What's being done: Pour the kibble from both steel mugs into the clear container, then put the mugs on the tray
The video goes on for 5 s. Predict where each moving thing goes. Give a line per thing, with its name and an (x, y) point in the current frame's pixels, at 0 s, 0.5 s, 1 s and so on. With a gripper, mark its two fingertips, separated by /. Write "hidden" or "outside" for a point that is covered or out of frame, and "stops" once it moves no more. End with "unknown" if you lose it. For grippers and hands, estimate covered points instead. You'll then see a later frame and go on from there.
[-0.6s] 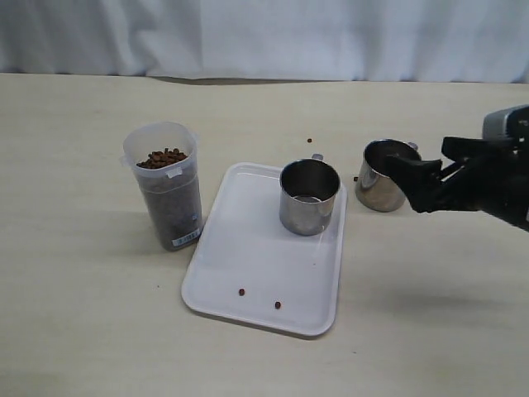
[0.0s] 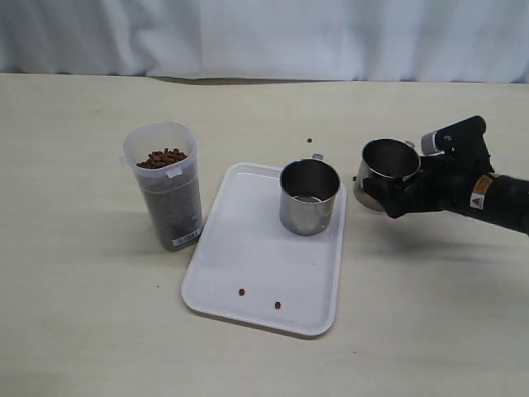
steel mug: (386, 174) (377, 158) (367, 142) (358, 127) (279, 207) (248, 243) (243, 245) (237, 244) (235, 248) stops
robot's right gripper: (371, 181)/(405, 165) (372, 178)/(402, 167) (396, 144)/(434, 129) (324, 150)/(356, 116) (220, 256)/(248, 207) (231, 260)/(260, 223) (227, 266)/(255, 231) (221, 261)/(249, 227) (219, 263)/(251, 225) (207, 225)/(242, 182) (458, 212)/(463, 207)

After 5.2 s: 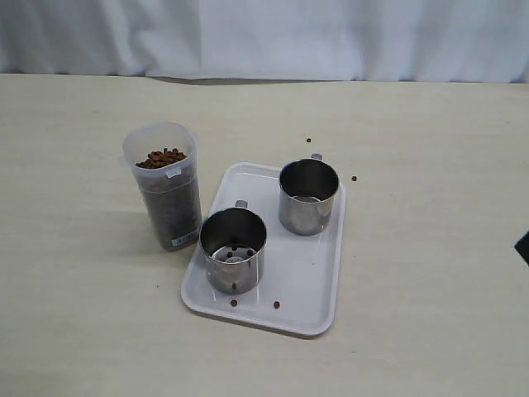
robot's right gripper: (521, 234)/(525, 230) outside outside outside outside outside outside stops

